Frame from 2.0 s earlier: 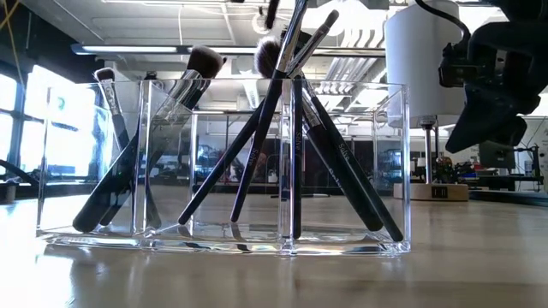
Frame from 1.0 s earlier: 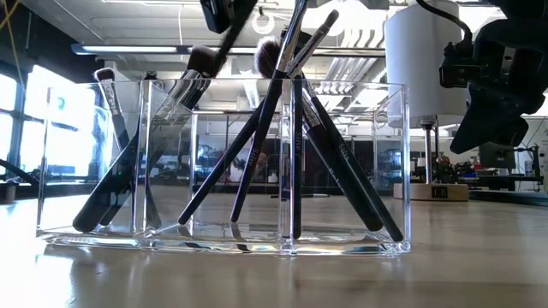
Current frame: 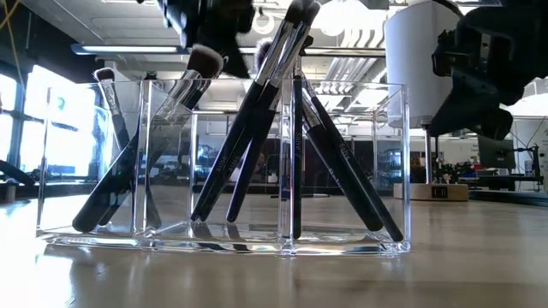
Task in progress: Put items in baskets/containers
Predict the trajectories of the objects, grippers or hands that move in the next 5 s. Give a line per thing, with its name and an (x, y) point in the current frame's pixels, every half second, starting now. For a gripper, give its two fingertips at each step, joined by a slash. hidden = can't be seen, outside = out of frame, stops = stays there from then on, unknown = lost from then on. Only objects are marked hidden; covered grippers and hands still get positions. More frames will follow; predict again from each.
slim black round-tipped makeup brush: (305, 196) (305, 196) (305, 196) (305, 196) (305, 196) (305, 196) (305, 196) (315, 198) stops
robot's left gripper: (250, 74)/(250, 74) (204, 131)/(204, 131) (175, 139)/(175, 139) (155, 131)/(155, 131) (157, 116)/(157, 116) stops
robot's right gripper: (431, 134)/(431, 134) (391, 111)/(391, 111) (286, 132)/(286, 132) (290, 156)/(292, 156) (310, 177)/(321, 181) (319, 188)/(328, 191) (317, 199)/(321, 200) (330, 205)/(330, 205) (325, 201)/(334, 199) (316, 196)/(325, 195) (324, 199)/(331, 198)

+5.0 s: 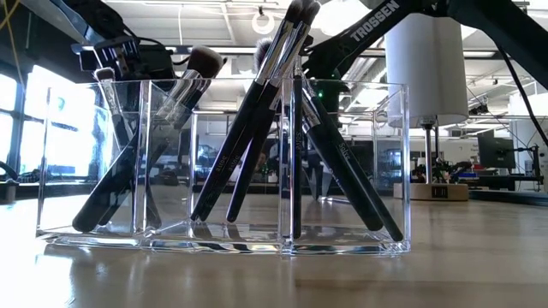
slim black round-tipped makeup brush: (315, 198) (315, 195) (307, 169) (342, 99) (347, 7) (334, 32) (344, 89) (323, 125) (319, 134) stops
robot's left gripper: (155, 118)/(155, 118) (155, 119)/(155, 119) (155, 119)/(155, 119) (150, 125)/(150, 125) (159, 94)/(159, 94) (136, 52)/(136, 52) (100, 27)/(100, 27) (114, 36)/(114, 36) (152, 24)/(152, 24) (158, 65)/(158, 65) (136, 61)/(136, 61)
robot's right gripper: (324, 199)/(331, 198) (329, 199)/(329, 199) (331, 181)/(331, 181) (366, 131)/(366, 131) outside outside outside (294, 2)/(294, 11) outside (318, 23)/(318, 23) (318, 56)/(318, 56)

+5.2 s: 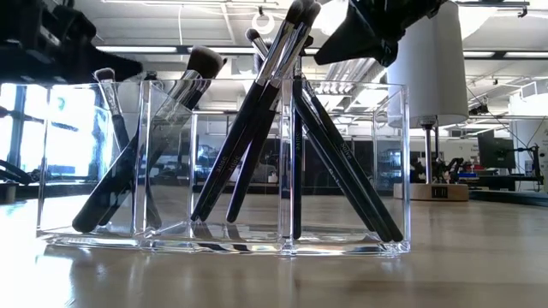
robot's left gripper: (142, 66)/(142, 66) (145, 86)/(145, 86) stops
robot's right gripper: (317, 60)/(318, 60) (340, 97)/(340, 97) (370, 118)/(370, 118) (424, 97)/(424, 97) (433, 82)/(433, 82) stops

